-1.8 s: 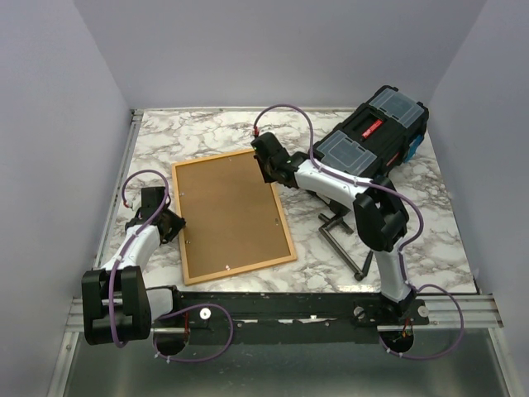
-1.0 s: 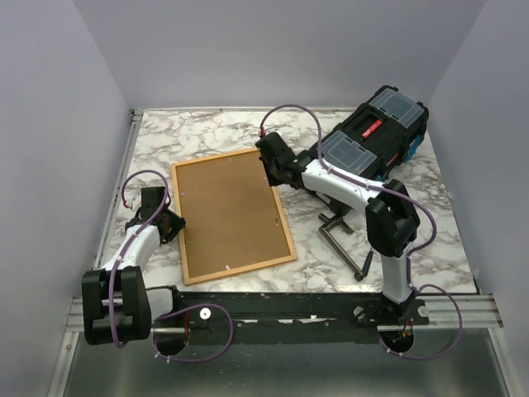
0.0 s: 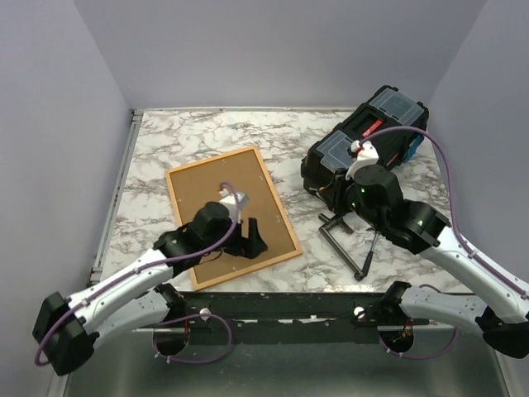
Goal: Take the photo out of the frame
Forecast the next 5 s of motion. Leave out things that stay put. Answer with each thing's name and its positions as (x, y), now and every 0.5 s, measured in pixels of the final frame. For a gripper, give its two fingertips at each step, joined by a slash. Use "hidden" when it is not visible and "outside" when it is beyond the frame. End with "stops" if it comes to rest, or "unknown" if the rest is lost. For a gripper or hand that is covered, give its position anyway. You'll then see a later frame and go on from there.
wooden picture frame: (229, 213) (229, 213) (229, 213) (221, 212) (210, 209) (212, 213) (217, 217) (217, 217) (217, 215) (217, 212) (215, 202)
black and orange screwdriver: (322, 192) (332, 194) (342, 194) (355, 193) (362, 194) (358, 196) (338, 203) (307, 219) hidden hidden hidden
robot's left gripper: (244, 238)/(265, 244) (283, 248)/(296, 261) (282, 250)/(291, 259) (282, 247)/(285, 249) (279, 216)/(283, 217) (283, 196)/(286, 195) (268, 187)/(285, 179) (249, 256)/(264, 255) (261, 293)/(277, 300) (279, 275)/(297, 283) (288, 248)/(307, 255)
robot's right gripper: (323, 191)/(328, 190) (337, 191)/(343, 191) (346, 194)/(351, 193) (360, 191)/(365, 192) (365, 192)/(370, 193) (361, 195)/(367, 196) (340, 200)/(345, 200) (306, 218)/(311, 218) (311, 211)/(316, 211) (319, 209)/(324, 209) (320, 209)/(325, 209)

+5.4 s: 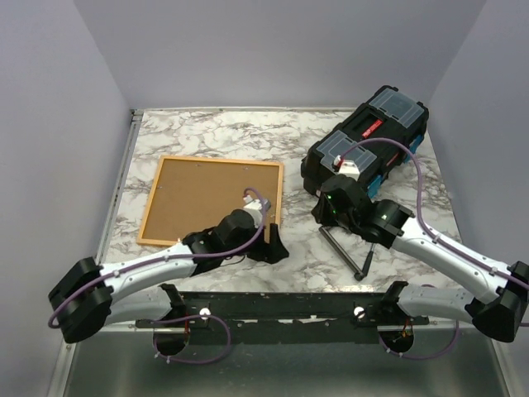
black and orange screwdriver: hidden hidden hidden hidden hidden hidden hidden hidden (321, 197) (342, 197) (346, 198)
robot's left gripper: (270, 247)/(288, 252) (232, 240)/(248, 236) (238, 249)/(248, 246) (242, 247)/(251, 244) (243, 247)/(251, 244) (243, 247)/(250, 245) (243, 247)/(250, 245) (239, 245)/(256, 242) (268, 241)/(286, 253) (268, 245)/(280, 258) (275, 245)/(281, 252)
robot's right gripper: (315, 211)/(320, 211) (282, 226)/(287, 226) (276, 224)/(281, 224) (278, 221)/(283, 221) (277, 217)/(282, 217) (276, 215)/(281, 215) (274, 212)/(279, 212) (283, 199)/(288, 199) (327, 195)/(332, 195) (347, 197)/(353, 198) (348, 198)/(353, 198)

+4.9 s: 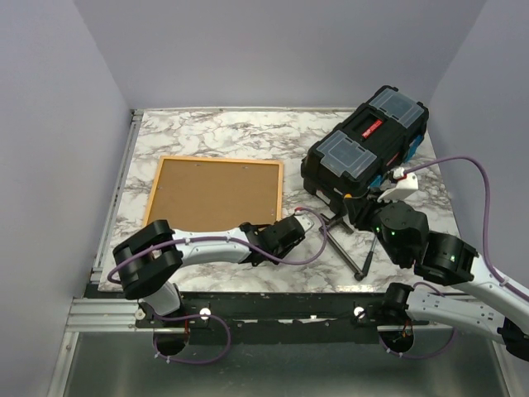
wooden picture frame: (215, 202) (214, 198) (210, 193) (207, 191) (207, 192) (208, 198) (211, 212) (210, 211) (206, 208) (199, 199) (199, 199)
black and orange screwdriver: (346, 198) (346, 198) (346, 198) (345, 199) (340, 199) (335, 198) (336, 198) (342, 198) (344, 199) (339, 199) (323, 201)
robot's left gripper: (274, 246)/(280, 252) (281, 239)/(287, 244) (268, 203)/(282, 204) (224, 210)/(249, 206) (209, 218)/(231, 208) (220, 231)/(241, 222) (265, 229)/(287, 233) (280, 226)/(290, 232) (274, 206)/(280, 208) (262, 182)/(282, 181) (226, 228)/(248, 226)
robot's right gripper: (348, 198)/(353, 198) (348, 198)/(353, 198) (348, 199)/(353, 199) (347, 199)/(352, 200) (342, 200)/(348, 200) (336, 199)/(341, 199) (338, 198)/(343, 198) (343, 200)/(348, 200) (347, 200)/(352, 200) (341, 200)/(346, 200) (319, 202)/(324, 202)

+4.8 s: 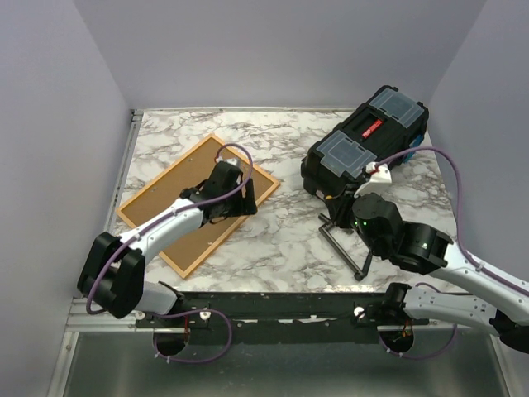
wooden picture frame: (199, 199) (199, 199) (204, 200) (220, 210) (230, 217) (229, 218) (227, 223) stops
black and orange screwdriver: (328, 199) (314, 203) (315, 203) hidden hidden hidden hidden hidden hidden hidden hidden
robot's left gripper: (234, 210)/(256, 208) (230, 226)/(246, 226) (240, 225)/(256, 226) (272, 234)/(289, 231) (257, 248)/(272, 248) (256, 268)/(271, 269) (275, 262)/(291, 263) (263, 249)/(282, 250) (236, 251)/(256, 247) stops
robot's right gripper: (329, 200)/(334, 200) (316, 203)/(321, 203) (317, 203)/(322, 203) (308, 209)/(313, 209) (300, 221)/(305, 221) (290, 216)/(294, 215) (282, 202)/(286, 201) (279, 191)/(284, 190) (272, 191)/(277, 190) (273, 193)/(278, 192) (274, 196)/(278, 195)

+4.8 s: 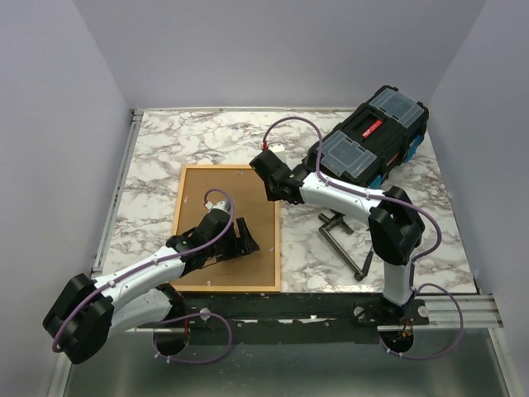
wooden picture frame: (226, 226) (226, 226) (226, 226) (226, 226) (226, 226) (226, 226) (226, 226) (226, 226) (226, 222) (220, 203) (217, 191)
robot's left gripper: (239, 251)/(257, 247) (240, 250)/(258, 245) (240, 250)/(259, 245) (241, 249)/(260, 244) (241, 249)/(260, 244) (242, 249)/(260, 244) (241, 249)/(260, 246) (265, 258)/(277, 261) (276, 262)/(285, 263) (266, 225)/(269, 225) (260, 203)/(282, 204)
robot's right gripper: (273, 194)/(277, 193) (274, 201)/(279, 200) (276, 213)/(281, 212) (279, 247)/(284, 246) (280, 245)/(285, 244) (277, 239)/(282, 239) (282, 230)/(287, 229) (320, 197)/(326, 197) (332, 204)/(338, 204) stops

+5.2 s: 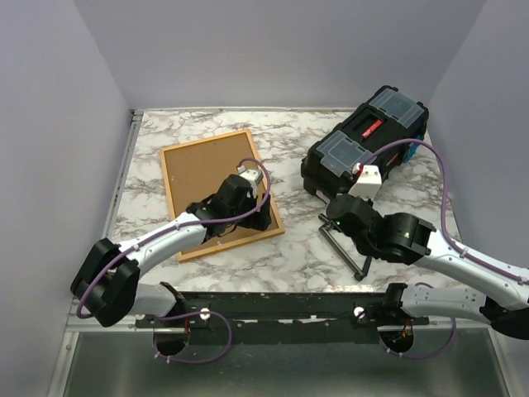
wooden picture frame: (217, 191) (217, 191) (215, 202) (213, 212) (210, 209) (210, 209) (210, 209) (212, 209) (217, 207) (222, 206) (223, 205)
robot's left gripper: (249, 214)/(271, 220) (264, 225)/(281, 238) (272, 228)/(278, 232) (279, 222)/(283, 223) (283, 196)/(289, 195) (267, 206)/(283, 204) (253, 255)/(265, 258) (262, 255)/(263, 255) (281, 238)/(284, 238) (268, 236)/(280, 234) (255, 247)/(263, 246)
robot's right gripper: (335, 207)/(340, 208) (338, 209)/(344, 210) (338, 209)/(344, 210) (338, 209)/(344, 209) (337, 210)/(342, 210) (330, 210)/(336, 211) (323, 209)/(328, 209) (325, 209)/(330, 209) (321, 212)/(327, 212) (305, 223)/(310, 223) (286, 230)/(291, 230)

